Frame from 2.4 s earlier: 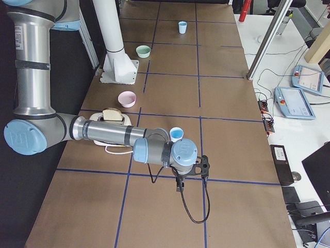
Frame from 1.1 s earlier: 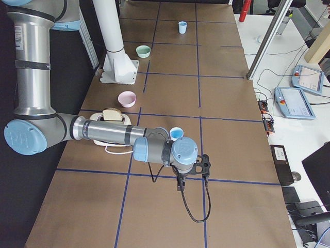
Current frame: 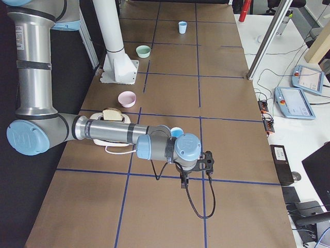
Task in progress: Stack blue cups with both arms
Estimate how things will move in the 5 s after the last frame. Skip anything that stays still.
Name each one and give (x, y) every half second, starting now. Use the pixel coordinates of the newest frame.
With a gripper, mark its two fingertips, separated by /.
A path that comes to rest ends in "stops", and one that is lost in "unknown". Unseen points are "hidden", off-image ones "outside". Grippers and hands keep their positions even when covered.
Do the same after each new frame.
light blue cup: (183, 27) (183, 27) (183, 27) (183, 27) (183, 27) (183, 26) (181, 41) (179, 56) (178, 65) (177, 67) (177, 68)
robot's left gripper: outside/(183, 0) (182, 10)/(182, 13) (182, 21)/(182, 25) (180, 23)/(181, 27) (180, 27)/(180, 28) (180, 25)/(180, 26) (182, 34)/(183, 34) (176, 55)/(176, 55) (175, 66)/(175, 66) stops

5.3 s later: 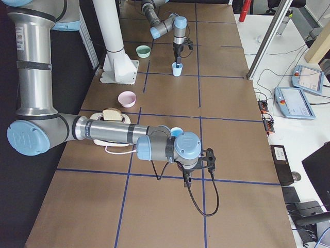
light blue cup: (176, 136) (176, 136) (176, 136) (176, 136) (176, 136) (176, 136) (176, 136) (178, 128) (179, 117) (179, 95) (179, 74)
robot's left gripper: (174, 63)/(175, 68) (175, 50)/(176, 56) (174, 34)/(175, 40) (172, 28)/(173, 33) (172, 24)/(172, 29) (172, 24)/(172, 29) (171, 23)/(172, 28) (171, 23)/(172, 28) (171, 19)/(171, 25) (174, 12)/(173, 19) (179, 6)/(177, 12)
robot's right gripper: (186, 161)/(187, 181) (186, 160)/(187, 179) (187, 147)/(187, 164) (182, 132)/(181, 148) (177, 131)/(176, 145) (174, 134)/(173, 148) (176, 137)/(174, 148) (176, 136)/(176, 137) (180, 120)/(180, 120) (190, 83)/(190, 83) (181, 60)/(181, 60)

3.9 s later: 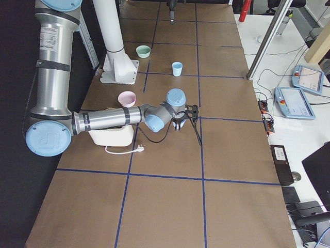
light blue cup: (179, 120) (179, 99) (179, 78) (178, 56) (178, 60) (177, 64) (177, 66) stops
robot's left gripper: (171, 20)/(171, 25) (173, 14)/(172, 20) (178, 7)/(176, 13) (181, 3)/(179, 9) (181, 3)/(179, 9) (181, 3)/(179, 9) (181, 2)/(179, 9) (182, 1)/(180, 7) outside stops
robot's right gripper: (179, 124)/(179, 124) (190, 89)/(190, 90) (183, 62)/(183, 62) (177, 58)/(177, 58) (177, 59)/(177, 59) (177, 58)/(176, 61) (177, 53)/(176, 62) (182, 55)/(182, 65) (189, 77)/(192, 88) (190, 111)/(194, 124) (186, 132)/(189, 149)

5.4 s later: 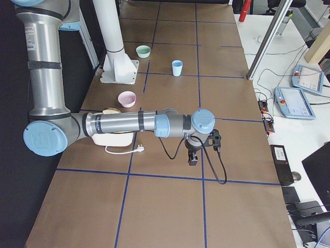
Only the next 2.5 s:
robot's right gripper: (188, 145)/(189, 162) (181, 163)/(182, 181) (181, 165)/(181, 185) stops

